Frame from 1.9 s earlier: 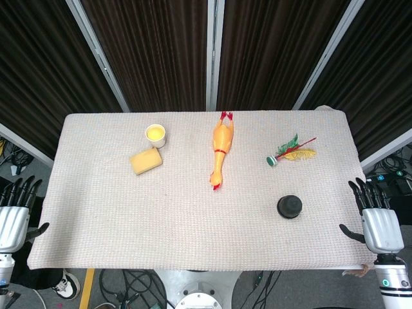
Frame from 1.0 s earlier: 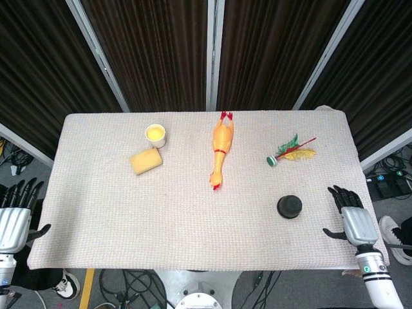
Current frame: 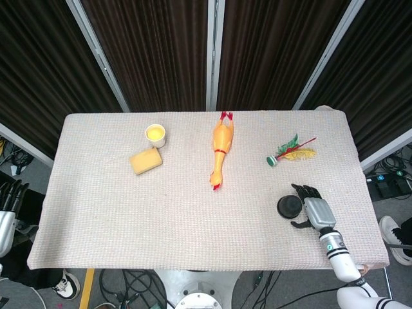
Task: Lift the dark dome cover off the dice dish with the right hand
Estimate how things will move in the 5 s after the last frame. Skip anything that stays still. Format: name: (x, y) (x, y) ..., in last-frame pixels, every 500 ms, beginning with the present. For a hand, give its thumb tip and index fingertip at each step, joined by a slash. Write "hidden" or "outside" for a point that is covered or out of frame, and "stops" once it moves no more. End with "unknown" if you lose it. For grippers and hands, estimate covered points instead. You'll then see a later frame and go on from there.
dark dome cover: (290, 206) (290, 206) (290, 206) (290, 205) (291, 202) (294, 190) (298, 174) (291, 179) (300, 174) (284, 185) (262, 196)
black dish with dice: (289, 207) (289, 207) (289, 207) (289, 206) (290, 203) (293, 191) (297, 176) (291, 180) (299, 174) (283, 186) (262, 197)
left robot hand: (37, 227)/(28, 183) (34, 231)/(22, 187) (32, 232)/(21, 188) (33, 231)/(22, 188) (35, 231)/(24, 188) (37, 231)/(28, 187) (38, 230)/(29, 187) (40, 230)/(31, 187) stops
right robot hand: (291, 222)/(292, 184) (289, 222)/(290, 185) (286, 220)/(288, 185) (286, 218)/(288, 189) (288, 214)/(287, 187) (289, 203)/(289, 176) (290, 190)/(294, 158) (288, 193)/(287, 165) (294, 188)/(298, 158) (279, 199)/(279, 171) (261, 210)/(255, 184)

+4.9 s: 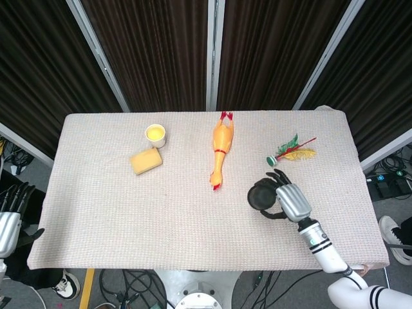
dark dome cover: (262, 196) (261, 196) (259, 197) (265, 194) (270, 195) (272, 200) (272, 201) (272, 201) (272, 200) (272, 196) (284, 192)
black dish with dice: (262, 197) (261, 197) (259, 198) (264, 195) (270, 196) (271, 201) stops
right robot hand: (261, 211)/(255, 184) (260, 210)/(254, 184) (260, 210)/(252, 185) (266, 207)/(258, 182) (271, 207)/(264, 183) (273, 212)/(266, 184) (276, 216)/(267, 179) (275, 212)/(267, 180) (273, 210)/(266, 186) (273, 206)/(267, 184) (284, 202)/(279, 178)

